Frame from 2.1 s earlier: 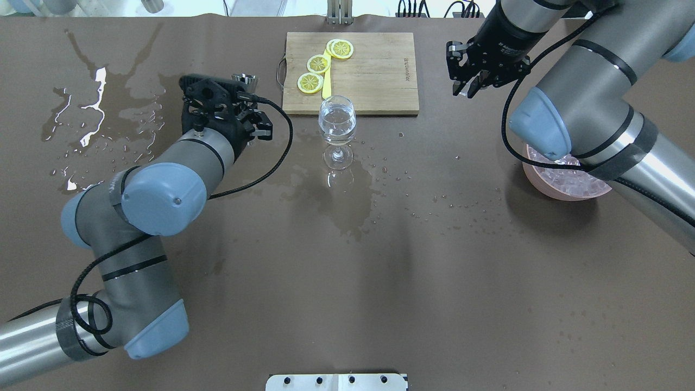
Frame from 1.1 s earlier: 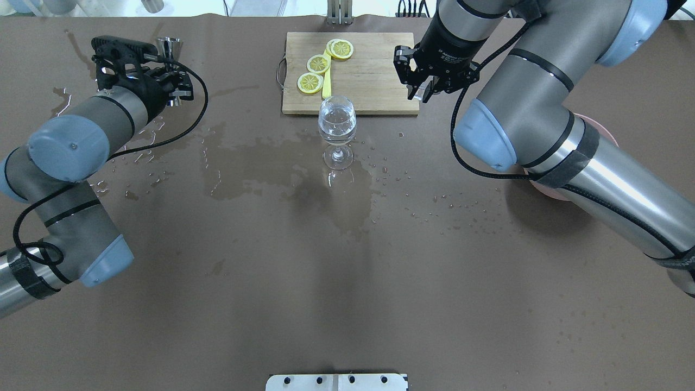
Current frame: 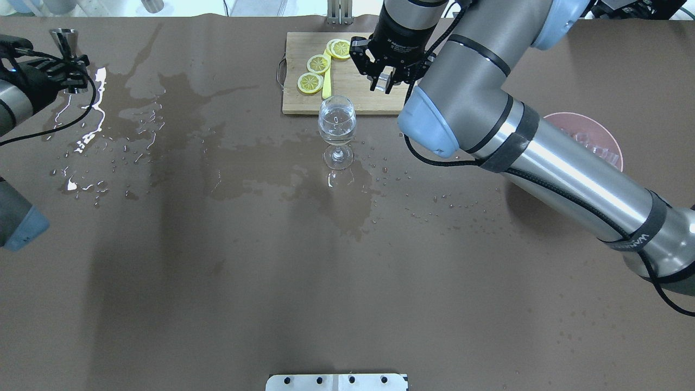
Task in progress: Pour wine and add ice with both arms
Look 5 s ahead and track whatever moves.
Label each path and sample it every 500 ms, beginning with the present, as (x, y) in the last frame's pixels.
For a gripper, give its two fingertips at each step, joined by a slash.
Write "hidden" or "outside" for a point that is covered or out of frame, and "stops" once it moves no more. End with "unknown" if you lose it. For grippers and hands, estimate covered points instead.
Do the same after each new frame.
steel jigger: (69, 61) (31, 72) (15, 78) (9, 78) (8, 77) (12, 77) (14, 78) (20, 84) (29, 93) (33, 99) (33, 108)
clear ice cube: (382, 83) (354, 83) (339, 85) (329, 85) (331, 83) (343, 85) (338, 95) (335, 111) (338, 123) stops
robot's left gripper: (73, 58)/(82, 59) (38, 68)/(47, 69) (24, 74)/(34, 76) (16, 73)/(26, 74) (11, 70)/(23, 72) (12, 72)/(21, 73) (16, 76)/(26, 76) (25, 84)/(34, 84) (34, 90)/(43, 90) (38, 96)/(47, 97) (36, 108)/(45, 108)
robot's right gripper: (373, 90)/(384, 92) (345, 93)/(357, 95) (333, 96)/(344, 98) (324, 94)/(335, 96) (326, 88)/(337, 90) (335, 94)/(347, 96) (329, 104)/(340, 106) (324, 115)/(345, 119) (326, 94)/(372, 103) (390, 74)/(434, 86) (435, 83)/(480, 96)

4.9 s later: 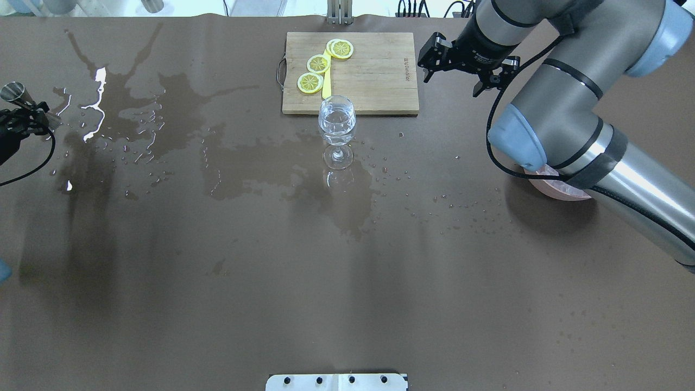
steel jigger: (33, 106) (33, 113) (33, 116) (34, 119) (34, 121) stops
robot's left gripper: (37, 104)/(46, 105) (36, 112)/(44, 113) (38, 114)/(47, 115) (38, 117)/(47, 117) (37, 119)/(46, 120) (36, 120)/(46, 120) (28, 121)/(52, 121) (28, 121)/(53, 122) (19, 129)/(47, 130) (10, 132)/(41, 133) outside/(30, 140)
robot's right gripper: (425, 82)/(469, 94) (465, 82)/(510, 94) (531, 78)/(577, 84) (602, 80)/(651, 80) (670, 96)/outside outside outside outside outside outside outside

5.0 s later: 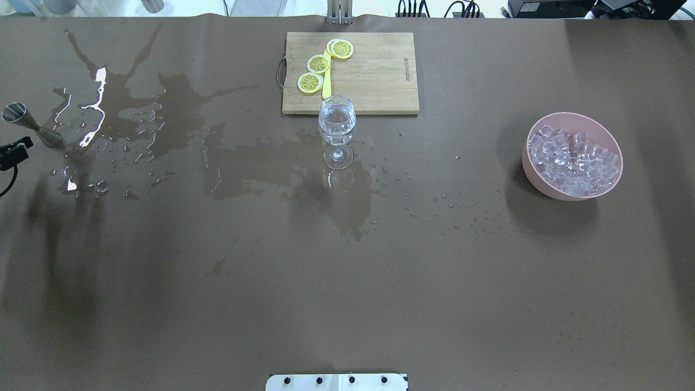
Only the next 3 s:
robot's left gripper: outside/(30, 140) outside/(29, 135) outside/(20, 125) outside/(7, 106) outside outside outside

